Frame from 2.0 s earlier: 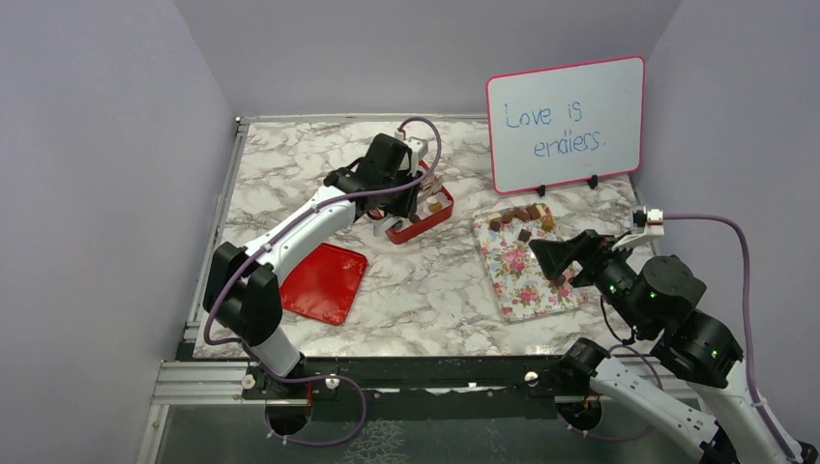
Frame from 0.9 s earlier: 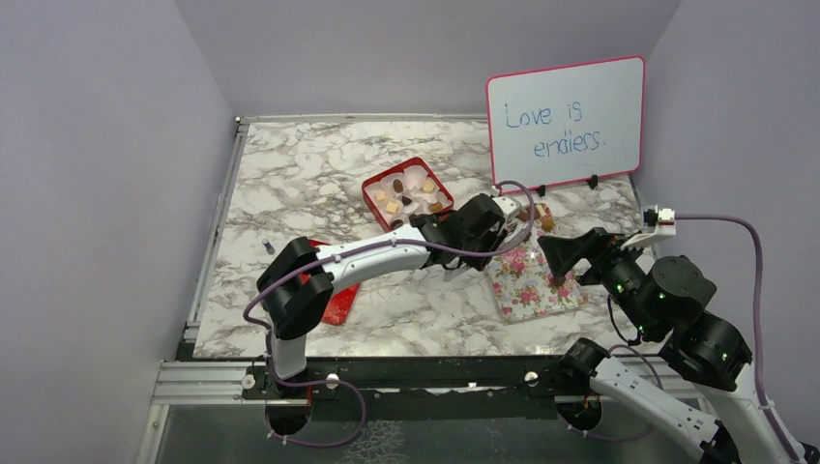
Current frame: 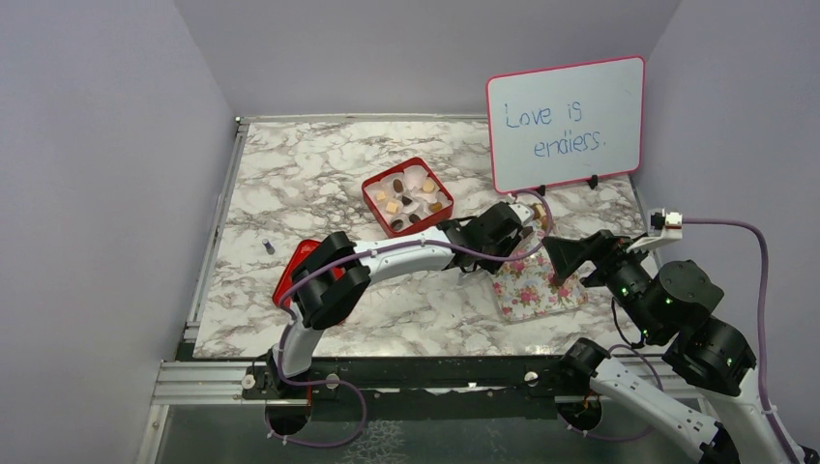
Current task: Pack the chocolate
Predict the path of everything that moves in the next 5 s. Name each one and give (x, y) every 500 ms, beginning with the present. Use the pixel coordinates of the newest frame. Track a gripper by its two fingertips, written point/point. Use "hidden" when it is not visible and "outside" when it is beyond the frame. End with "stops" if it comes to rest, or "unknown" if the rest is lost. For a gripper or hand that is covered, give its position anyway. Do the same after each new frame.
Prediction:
metal tongs: (496, 250) (496, 249) (495, 246) (468, 228) (414, 200) (402, 202) (401, 203) (402, 202) (392, 186) (359, 168) (331, 161)
robot's left gripper: (489, 254)/(499, 262) (493, 252)/(501, 258) (491, 249)/(499, 255) (476, 231)/(484, 236) (401, 199)/(411, 201) (390, 201)/(399, 202) (395, 204)/(404, 204) (395, 203)/(407, 204) (394, 191)/(406, 193) (351, 170)/(363, 168) (324, 178)/(335, 176)
robot's right gripper: (546, 236)/(580, 238) (546, 236)/(580, 238) (547, 237)/(580, 239) (544, 238)/(578, 240) (542, 238)/(576, 240) (540, 238)/(573, 239) (540, 238)/(573, 240) (540, 238)/(573, 240) (539, 239)/(572, 240) (534, 239)/(568, 240) (531, 242)/(564, 243)

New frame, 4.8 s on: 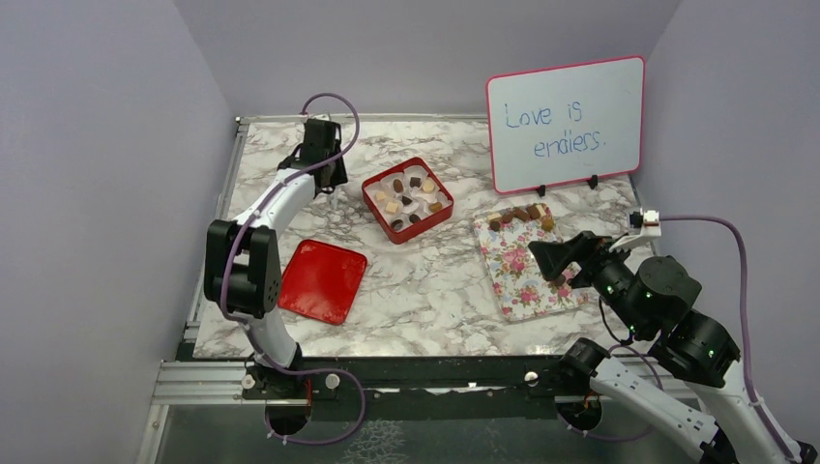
metal tongs: (329, 158) (332, 166) (334, 173) (335, 178) stops
robot's left gripper: (329, 178)/(340, 176) (325, 182)/(336, 179) (327, 184)/(341, 180) (322, 191)/(348, 184) (315, 195)/(329, 186) (315, 230)/(322, 223) (319, 239)/(323, 234) (320, 240)/(324, 235) (313, 245)/(317, 239) (315, 249)/(317, 247) (314, 227)/(314, 227)
robot's right gripper: (532, 241)/(565, 242) (531, 242)/(563, 243) (530, 243)/(563, 243) (528, 243)/(561, 243) (529, 243)/(561, 243) (526, 241)/(559, 241) (524, 240)/(557, 241) (521, 241)/(554, 242) (519, 243)/(551, 244) (519, 243)/(551, 244) (512, 242)/(544, 242)

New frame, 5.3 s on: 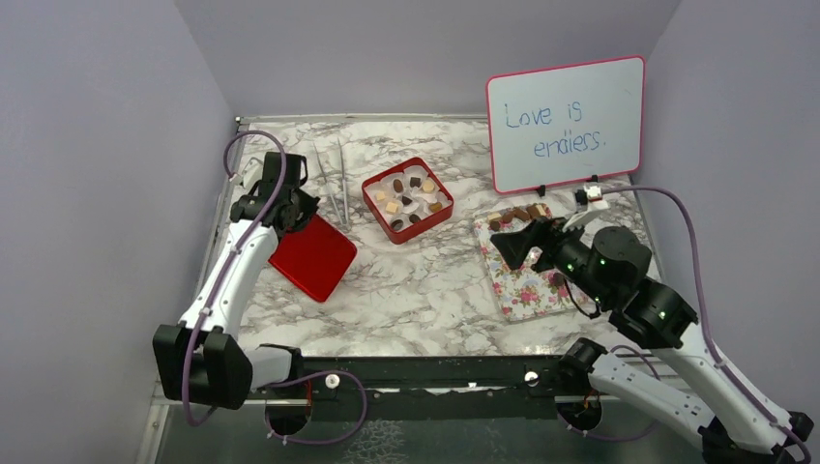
red square lid: (313, 256) (350, 208) (396, 228) (408, 244) (403, 236) (383, 220) (372, 221) (382, 207) (392, 191) (398, 181) (402, 182)
robot's left gripper: (313, 210)/(313, 210) (359, 183)/(359, 183) (414, 226)/(414, 226) (422, 240)/(422, 240) (424, 238)/(424, 238) (395, 154)/(418, 168) (322, 107)/(369, 112) (313, 142)/(349, 140) (327, 188)/(349, 178) (347, 191)/(365, 179) (362, 196)/(371, 188)
robot's right gripper: (492, 236)/(522, 231) (444, 246)/(457, 214) (434, 242)/(433, 209) (433, 244)/(424, 215) (419, 237)/(414, 227) (420, 253)/(419, 248) (397, 226)/(399, 222) (413, 187)/(416, 187) (415, 182)/(417, 184) (423, 173)/(424, 174) (425, 176)/(426, 178)

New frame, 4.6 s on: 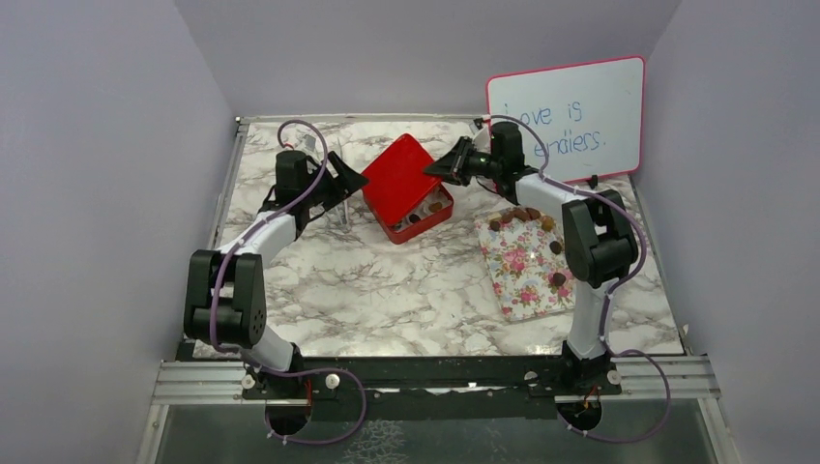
red square lid: (400, 179) (403, 183) (406, 187) (409, 191) stops
robot's left gripper: (352, 191)/(367, 179) (363, 198)/(371, 190) (369, 202)/(373, 198) (375, 203)/(377, 200) (376, 203)/(379, 201) (376, 203)/(380, 200) (375, 204)/(380, 200) (378, 197)/(382, 194) (369, 181)/(383, 173) stops
robot's right gripper: (423, 173)/(425, 175) (426, 177)/(427, 179) (430, 182)/(431, 184) (434, 186)/(442, 194) (447, 180)/(465, 188) (447, 187)/(465, 191) (446, 198)/(453, 199) (449, 200)/(456, 201) (451, 198)/(456, 199) (448, 212)/(457, 214) (445, 190)/(459, 192)

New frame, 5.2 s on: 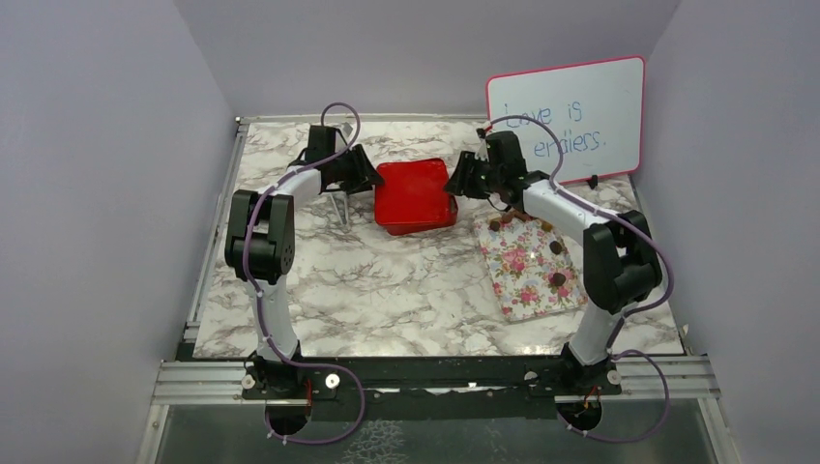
red square lid: (413, 194) (411, 192) (411, 186) (413, 184) (415, 178) (416, 181) (416, 181) (417, 183) (418, 184) (421, 181) (427, 181)
robot's left gripper: (374, 186)/(383, 181) (375, 188)/(379, 186) (376, 183)/(380, 181) (377, 179)/(381, 177) (380, 172)/(385, 170) (384, 177)/(394, 171) (379, 177)/(389, 173) (370, 176)/(383, 171) (381, 187)/(391, 184) (386, 175)/(391, 173) (388, 173)/(392, 172)

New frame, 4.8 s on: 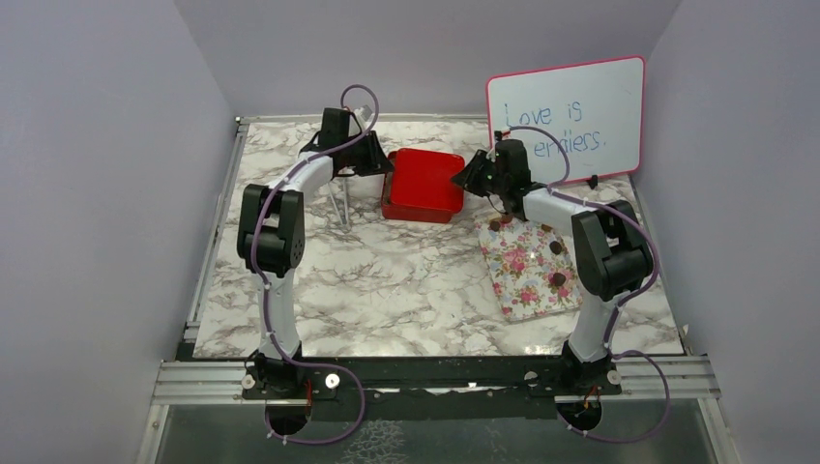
robot's left gripper: (389, 169)/(393, 168) (387, 171)/(398, 168) (380, 168)/(399, 166) (377, 171)/(396, 170) (381, 173)/(396, 173) (381, 175)/(396, 174) (381, 173)/(392, 173) (377, 166)/(386, 165) (377, 129)/(377, 129) (390, 149)/(390, 149) (385, 138)/(385, 138)
robot's right gripper: (451, 180)/(456, 182) (448, 177)/(461, 182) (452, 182)/(468, 187) (451, 186)/(462, 189) (448, 186)/(455, 189) (448, 183)/(452, 185) (448, 182)/(451, 184) (448, 182)/(452, 184) (448, 182)/(452, 184) (448, 182)/(453, 184) (455, 163)/(462, 165)

